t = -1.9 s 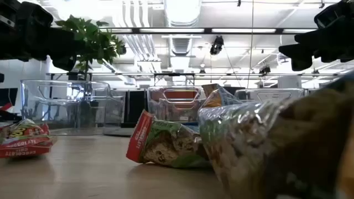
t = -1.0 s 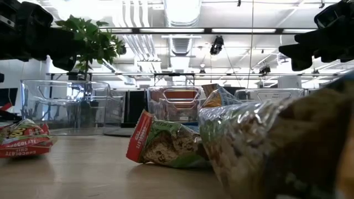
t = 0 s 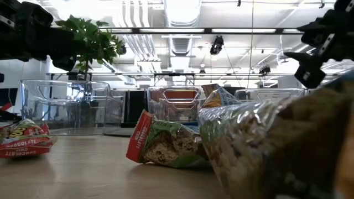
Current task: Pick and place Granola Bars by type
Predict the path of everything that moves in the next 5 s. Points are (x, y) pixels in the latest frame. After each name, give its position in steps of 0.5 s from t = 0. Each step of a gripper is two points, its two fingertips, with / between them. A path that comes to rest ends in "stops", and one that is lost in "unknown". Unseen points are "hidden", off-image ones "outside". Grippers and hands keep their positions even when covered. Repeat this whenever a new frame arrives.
robot's left gripper: (84, 51)/(75, 44) (84, 51)/(75, 44) (84, 51)/(75, 44) (84, 51)/(75, 44) (84, 51)/(75, 45) (84, 51)/(75, 45) (84, 51)/(75, 45) (84, 51)/(75, 45) outside outside (86, 0)/outside
robot's right gripper: (298, 32)/(288, 53) (344, 44)/(333, 73) (337, 69)/(319, 83) outside/(340, 120) outside/(347, 146) (278, 57)/(279, 58) (260, 66)/(263, 67) (238, 71)/(247, 78) (220, 36)/(228, 45) (197, 40)/(206, 48) (192, 36)/(200, 44)

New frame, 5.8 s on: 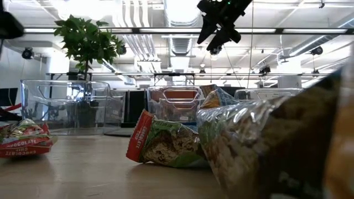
blue granola bar: hidden hidden hidden hidden (37, 26) (68, 54) (100, 81) (79, 125) stops
robot's left gripper: outside outside outside outside (69, 37)/(69, 37) (76, 74)/(84, 69) (69, 76)/(76, 70) (67, 51)/(70, 42) (68, 52)/(70, 43) stops
robot's right gripper: (199, 44)/(206, 50) (200, 45)/(207, 49) (200, 46)/(208, 50) (200, 46)/(207, 49) (199, 45)/(207, 49) (221, 51)/(225, 56) (244, 61)/(243, 68) (263, 70)/(252, 79) (303, 78)/(294, 91) (300, 147)/(303, 145) (225, 67)/(225, 67)

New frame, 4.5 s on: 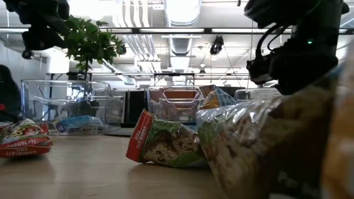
small red-ended granola bar: hidden hidden hidden hidden (253, 99) (195, 80) (185, 121) stops
robot's left gripper: (68, 52)/(70, 44) (69, 53)/(70, 45) (59, 65)/(60, 58) (51, 80)/(53, 75) (52, 77)/(53, 70) (59, 76)/(62, 69) (53, 68)/(52, 60) (48, 76)/(42, 69) (53, 83)/(46, 77) stops
robot's right gripper: (300, 147)/(303, 145) (225, 67)/(225, 67) (269, 67)/(270, 75) (313, 133)/(306, 134) (276, 132)/(276, 133) (192, 54)/(195, 58) (191, 47)/(201, 58) (258, 51)/(266, 60) (353, 73)/outside outside outside

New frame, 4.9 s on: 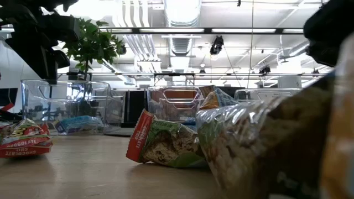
small red-ended granola bar: hidden hidden hidden hidden hidden hidden (211, 50) (181, 115) (180, 119) stops
robot's left gripper: (54, 83)/(47, 78) (65, 69)/(60, 63) (78, 52)/(76, 46) (82, 53)/(79, 48) (82, 54)/(80, 49) (70, 60)/(68, 56) (65, 59)/(67, 53) (57, 55)/(60, 48) (32, 54)/(28, 45) outside outside
robot's right gripper: outside outside outside outside outside outside (214, 53)/(215, 54) (179, 78)/(185, 84) (192, 60)/(200, 66) (198, 56)/(206, 61) (199, 60)/(207, 65)

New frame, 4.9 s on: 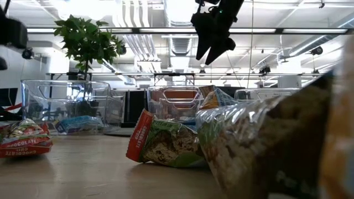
small red-ended granola bar: (27, 132) (27, 132) (27, 132) (30, 132) (33, 130) (34, 127) (75, 36) (149, 55) (182, 81) (181, 118) (181, 118)
robot's left gripper: outside outside outside outside outside outside (67, 44)/(69, 39) (149, 59)/(151, 56) (178, 82)/(183, 76) (151, 53)/(157, 46) (114, 37)/(119, 24)
robot's right gripper: (198, 60)/(206, 64) (200, 62)/(208, 67) (200, 63)/(208, 67) (200, 63)/(208, 68) (200, 64)/(209, 69) (194, 56)/(202, 60) (194, 33)/(202, 39) (200, 28)/(208, 33) (206, 32)/(214, 36) (220, 45)/(226, 50) (247, 66)/(246, 74)

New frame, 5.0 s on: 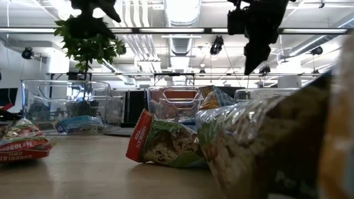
blue granola bar: hidden hidden hidden hidden hidden hidden (209, 46) (169, 44) (159, 43) (156, 43) (156, 43)
robot's left gripper: (114, 37)/(119, 24) (90, 45)/(91, 31) (64, 38)/(58, 21) (53, 46)/(46, 30) (52, 50)/(47, 35) (51, 51)/(48, 36) (95, 34)/(100, 15) (113, 43)/(118, 25) (122, 49)/(127, 32) (138, 49)/(142, 32) (150, 49)/(154, 33)
robot's right gripper: (247, 66)/(246, 74) (299, 39)/(296, 58) (327, 72)/(318, 89) outside outside outside (231, 58)/(232, 59) (174, 48)/(175, 49) (167, 50)/(168, 50) stops

